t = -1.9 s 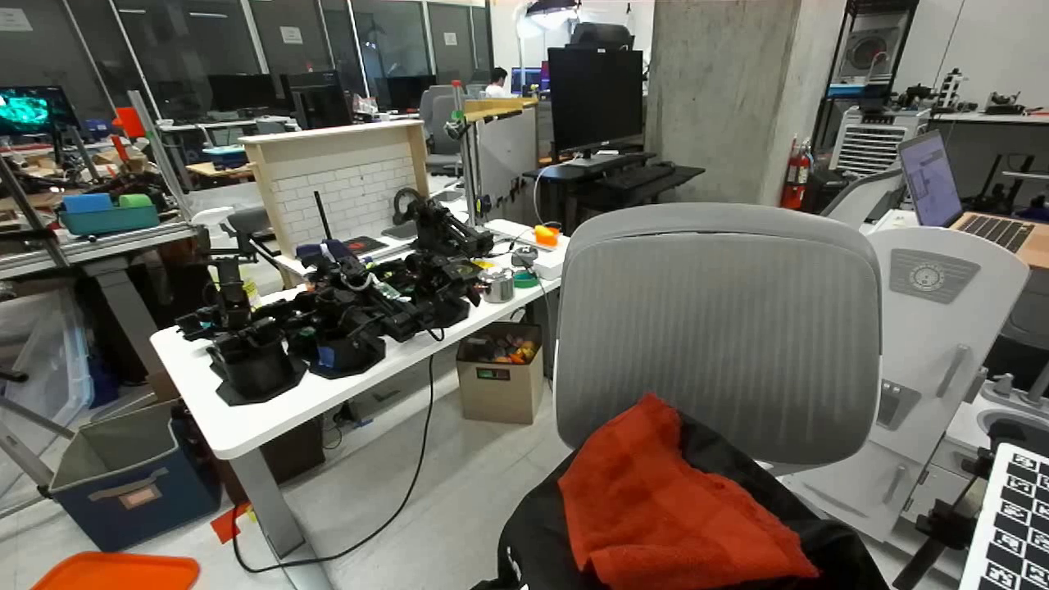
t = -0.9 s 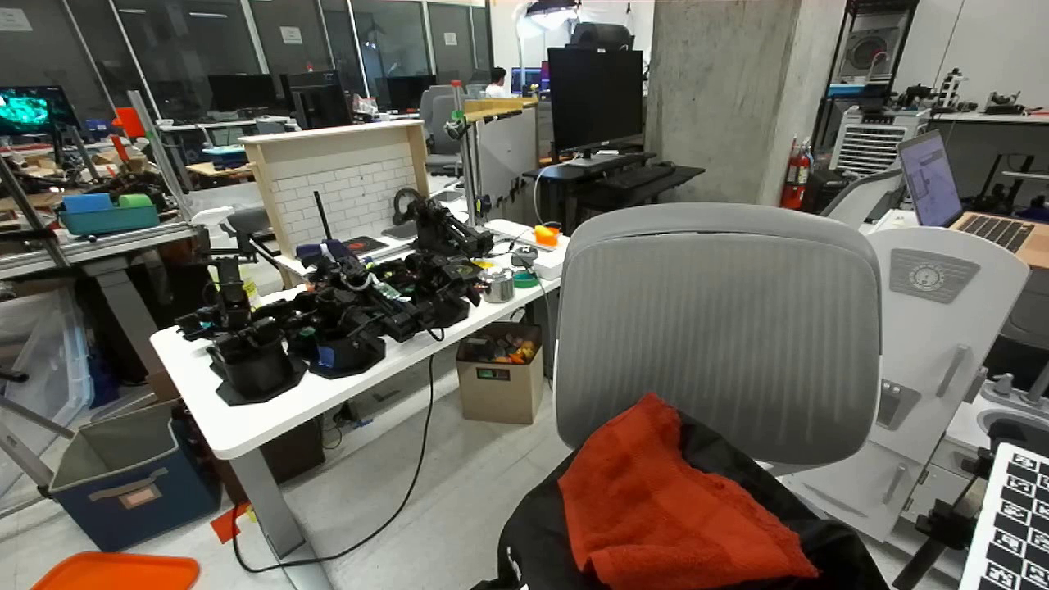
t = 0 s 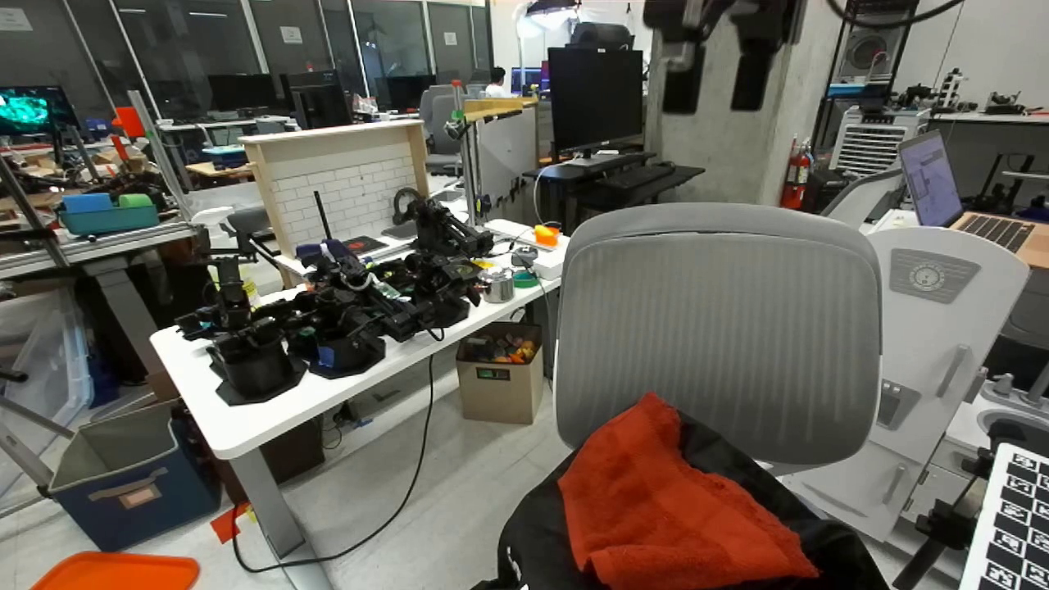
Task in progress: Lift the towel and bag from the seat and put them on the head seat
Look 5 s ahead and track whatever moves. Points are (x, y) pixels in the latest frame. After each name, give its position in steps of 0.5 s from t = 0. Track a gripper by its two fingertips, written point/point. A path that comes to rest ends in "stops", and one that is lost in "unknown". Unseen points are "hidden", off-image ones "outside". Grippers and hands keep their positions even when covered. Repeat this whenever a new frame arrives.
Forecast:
gripper: (744, 110)/(682, 113) (666, 232)/(610, 255) (653, 316)/(601, 354) (650, 325)/(599, 364) (644, 366)/(601, 418) (624, 424)/(604, 491) (581, 473)/(569, 547) (593, 506)/(586, 586) (622, 528)/outside (649, 553)/(648, 584) (642, 550)/(642, 554)

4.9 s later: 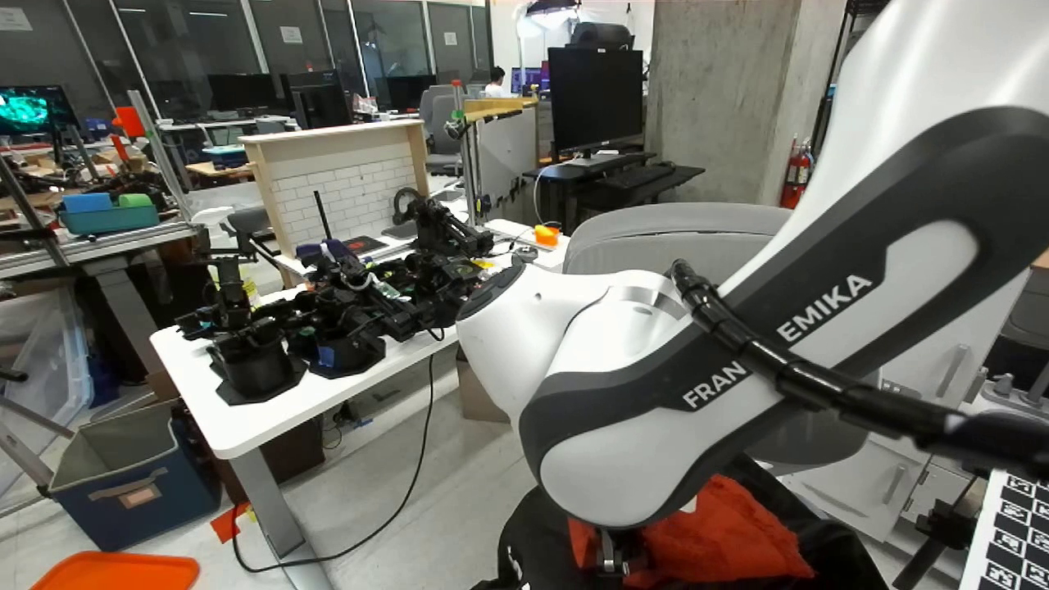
red towel: (675, 515) (653, 464) (661, 372) (676, 270) (691, 185) (712, 205) (727, 225) (721, 237) (714, 240) (705, 242) (690, 248)
black bag: (669, 529) (669, 529) (669, 529) (669, 529) (669, 529) (669, 529) (669, 529) (669, 531) (668, 535) (665, 543) (660, 551)
grey office chair: (711, 416) (711, 416) (711, 416) (711, 416) (711, 416) (711, 416) (711, 416) (709, 416) (704, 417) (697, 421) (686, 428)
gripper: (649, 560)/(649, 564) (609, 458)/(608, 462) (621, 273)/(619, 275) (677, 140)/(675, 141) (713, 133)/(712, 134) (738, 186)/(737, 187) (756, 173)/(755, 174) (732, 213)/(731, 214) (723, 217)/(722, 218) (722, 224)/(710, 230) (716, 206)/(689, 221)

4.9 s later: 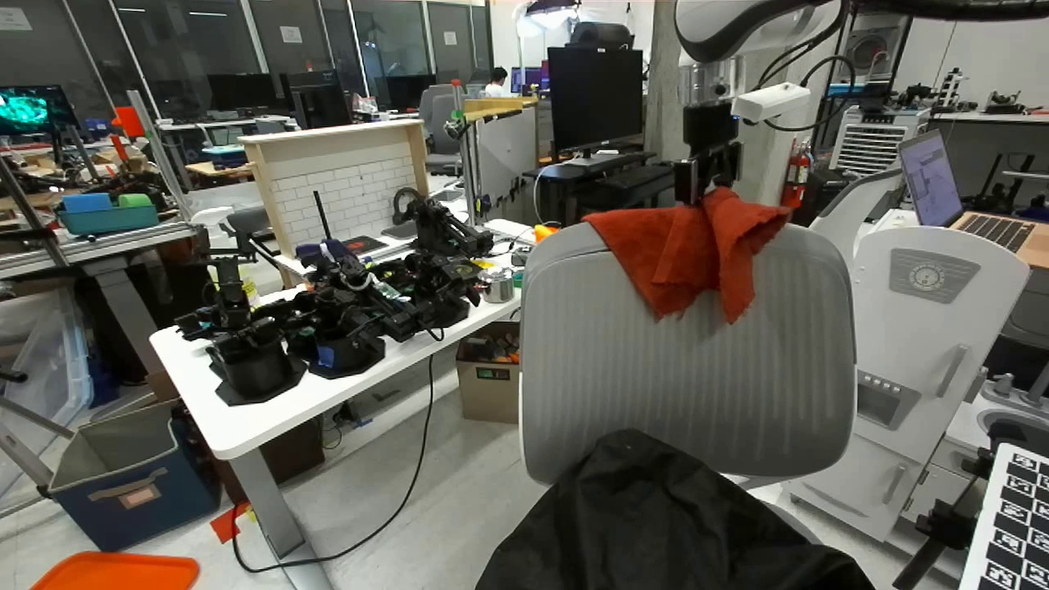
gripper: (720, 212)/(695, 226) (667, 149)/(636, 165) (567, 192)/(535, 218) (557, 308)/(530, 350) (598, 381)/(584, 431) (615, 405)/(609, 461) (627, 423)/(625, 482) (630, 425)/(629, 484) (639, 432)/(638, 488) (638, 449)/(637, 474) (635, 459)/(635, 460)

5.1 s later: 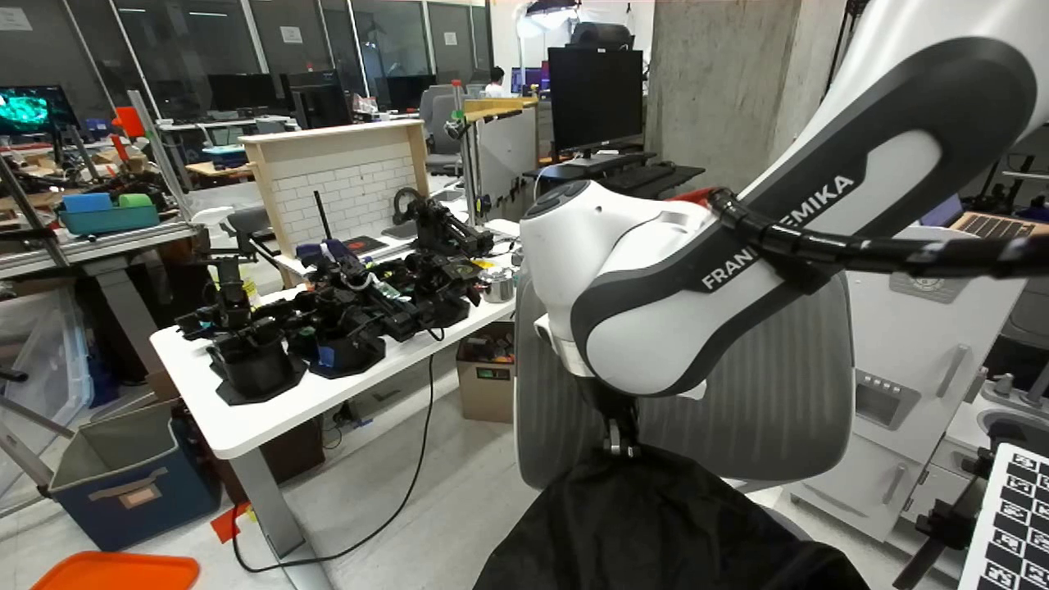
black bag: (654, 554) (637, 548) (603, 528) (550, 466) (512, 373) (521, 251) (557, 192) (579, 222) (581, 259) (578, 280) (566, 296)
gripper: (634, 459)/(634, 460) (606, 440)/(606, 441) (579, 405)/(579, 406) (545, 316)/(545, 317) (526, 167)/(526, 167) (560, 9)/(559, 9) outside (638, 56)/(638, 56) (648, 127)/(648, 127) (647, 210)/(646, 210) (633, 220)/(633, 221)

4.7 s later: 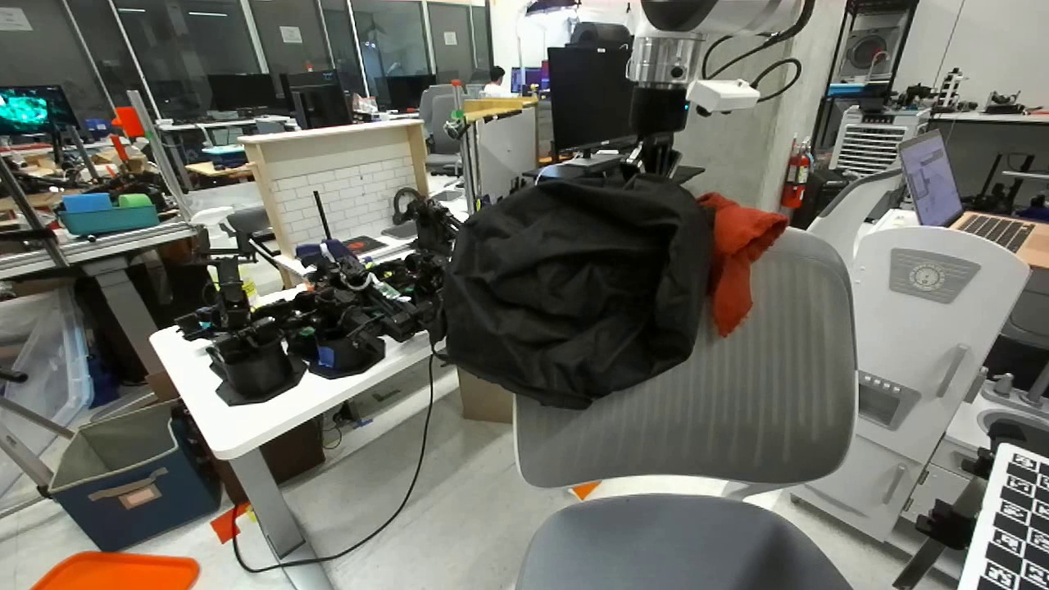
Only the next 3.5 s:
red towel: (692, 254) (678, 257) (664, 263) stops
black bag: (579, 287) (556, 304) (535, 324) stops
grey office chair: (684, 431) (671, 439) (660, 448) stops
gripper: (642, 219)/(641, 219) (627, 220)/(622, 222) (609, 177)/(586, 185) (577, 119)/(542, 127) (518, 132)/(478, 143) (451, 204)/(408, 242) (480, 296)/(450, 364) (541, 309)/(527, 398)

